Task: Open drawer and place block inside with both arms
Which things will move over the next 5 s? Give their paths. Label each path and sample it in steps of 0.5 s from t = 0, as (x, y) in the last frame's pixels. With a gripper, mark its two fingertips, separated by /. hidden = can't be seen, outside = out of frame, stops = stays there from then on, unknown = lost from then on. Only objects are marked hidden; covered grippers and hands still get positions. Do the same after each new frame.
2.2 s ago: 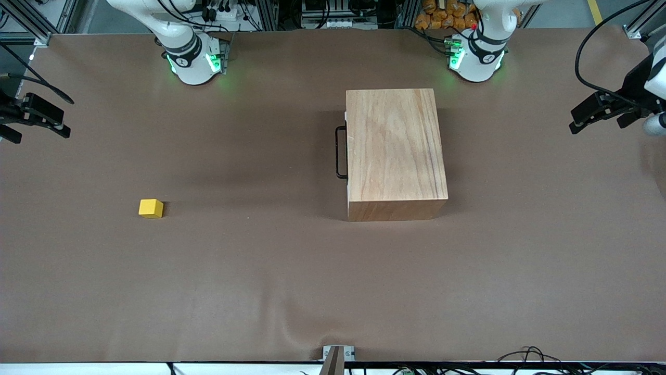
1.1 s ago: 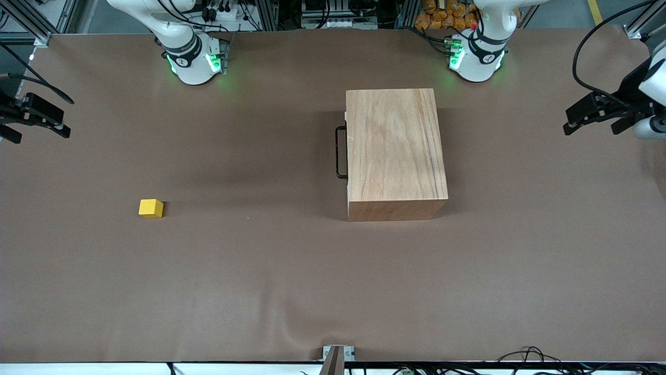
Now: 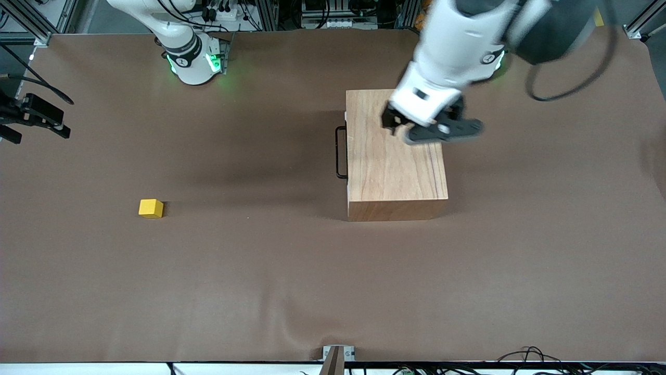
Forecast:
robot's left gripper: (390, 131)/(431, 126) (326, 127)/(362, 122) (303, 133)/(335, 132) (298, 139)/(327, 137) (303, 147)/(332, 144) (308, 154)/(336, 149) (310, 156)/(337, 150) (310, 156)/(338, 151) (309, 158)/(336, 152) (307, 159)/(334, 154) (303, 158)/(331, 153)

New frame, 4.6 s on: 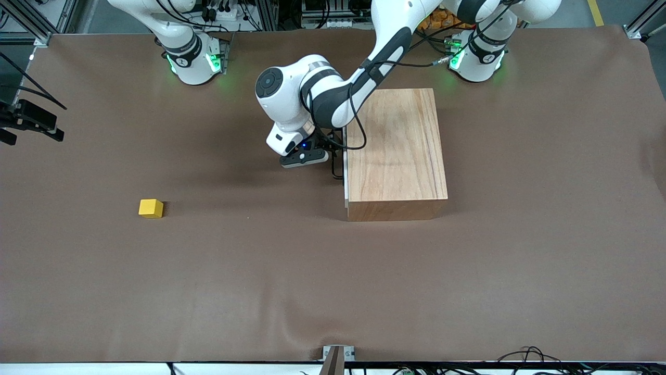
wooden drawer with black handle: (383, 153) (379, 153) (376, 153) (372, 154) (370, 154) (366, 154) (362, 154) (358, 154) (357, 154) (352, 155) (347, 155)
robot's left gripper: (306, 159)/(333, 154) (303, 157)/(330, 153) (300, 155)/(327, 151) (296, 153)/(323, 150) (293, 153)/(320, 149) (289, 152)/(317, 149) (285, 150)/(313, 148) (280, 149)/(309, 148) (279, 150)/(307, 149) (274, 150)/(302, 149) (270, 150)/(298, 150)

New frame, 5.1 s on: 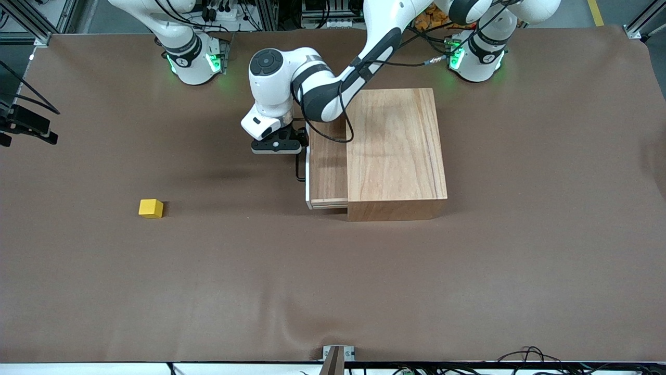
yellow block: (151, 208) (151, 208) (151, 208) (151, 208) (151, 208) (151, 208) (152, 208) (153, 207) (172, 199) (238, 173) (300, 151)
robot's left gripper: (267, 150)/(296, 150) (261, 148)/(291, 149) (260, 137)/(291, 137) (325, 133)/(365, 129) (423, 140)/(467, 138) (521, 168)/(565, 163) (559, 161)/(603, 156) (572, 139)/(616, 133) (567, 124)/(610, 119) (570, 125)/(613, 120) (582, 126)/(625, 120)
robot's right gripper: (11, 142)/(55, 140) (12, 143)/(55, 141) (22, 150)/(63, 148) (58, 176)/(93, 175) (91, 205)/(120, 205) (119, 207)/(146, 207) (129, 210)/(154, 210) (143, 210)/(158, 209) (159, 202)/(173, 202) (233, 179)/(251, 181) (294, 149)/(312, 151)

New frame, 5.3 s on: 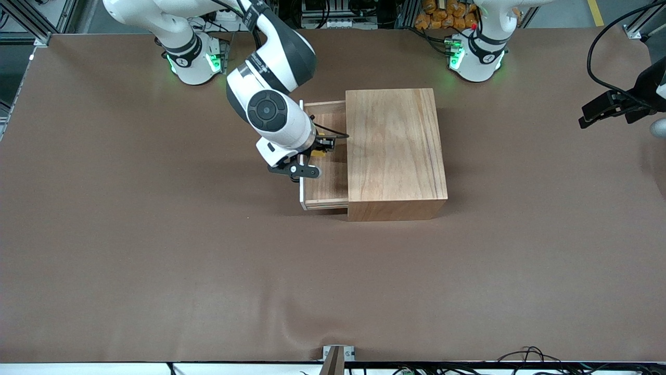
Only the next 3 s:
robot's left gripper: (582, 125)/(626, 120) (583, 125)/(626, 120) (583, 125)/(626, 120) (583, 123)/(626, 118) (583, 120)/(627, 115) (579, 114)/(623, 109) (571, 104)/(615, 101)
robot's right gripper: (307, 147)/(325, 149) (312, 155)/(330, 158) (304, 152)/(334, 158) (226, 180)/(257, 194) (119, 191)/(150, 201) (30, 133)/(71, 139) (34, 120)/(74, 127)

